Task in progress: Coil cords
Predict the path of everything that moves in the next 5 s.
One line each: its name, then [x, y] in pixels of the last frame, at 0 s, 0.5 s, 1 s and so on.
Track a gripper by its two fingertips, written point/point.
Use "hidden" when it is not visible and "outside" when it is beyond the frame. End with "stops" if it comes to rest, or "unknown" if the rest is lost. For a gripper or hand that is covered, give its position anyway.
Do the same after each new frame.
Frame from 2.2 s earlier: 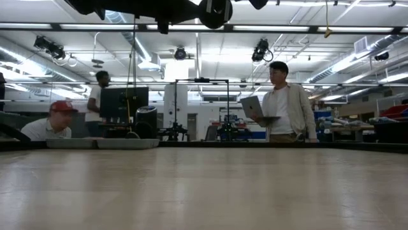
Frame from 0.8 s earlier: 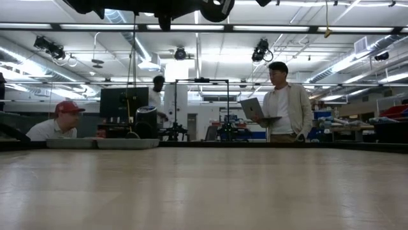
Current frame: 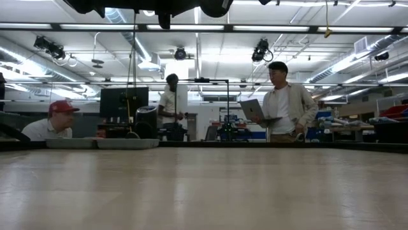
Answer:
black spool of red wire: [215, 1] [217, 3] [215, 12] [209, 35] [193, 69] [180, 102] [193, 122] [190, 127] [187, 131] [185, 136] [191, 136]
robot's left gripper: outside [206, 1]/[206, 1] [205, 8]/[205, 8] [202, 28]/[202, 28] [185, 69]/[185, 69] [172, 92]/[172, 92] [185, 115]/[185, 115] [186, 117]/[186, 117] [180, 126]/[180, 126] stops
robot's right gripper: outside outside outside outside [255, 38]/[256, 39] [258, 52]/[258, 52] [270, 64]/[270, 64] [271, 64]/[271, 64] [271, 64]/[271, 64] [271, 72]/[271, 73] [270, 72]/[270, 72]

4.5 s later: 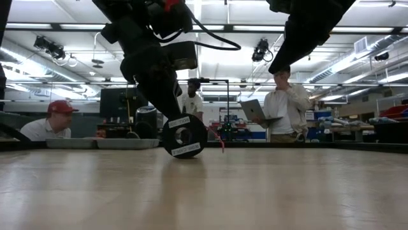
robot's left gripper: [180, 127]/[180, 127] [180, 128]/[178, 127] [172, 119]/[170, 117] [189, 25]/[187, 21] [155, 22]/[152, 18] [142, 63]/[140, 62] [143, 55]/[145, 53] [144, 47]/[146, 45] [133, 54]/[135, 52] [118, 72]/[119, 70] [111, 65]/[111, 64]
robot's right gripper: [271, 72]/[271, 73] [270, 72]/[270, 72] [273, 64]/[273, 65] [296, 6]/[295, 8] [332, 9]/[329, 10] [312, 64]/[312, 65] [315, 53]/[315, 54] [332, 5]/[331, 6] [333, 16]/[332, 17] [331, 50]/[330, 51] [331, 50]/[330, 51]

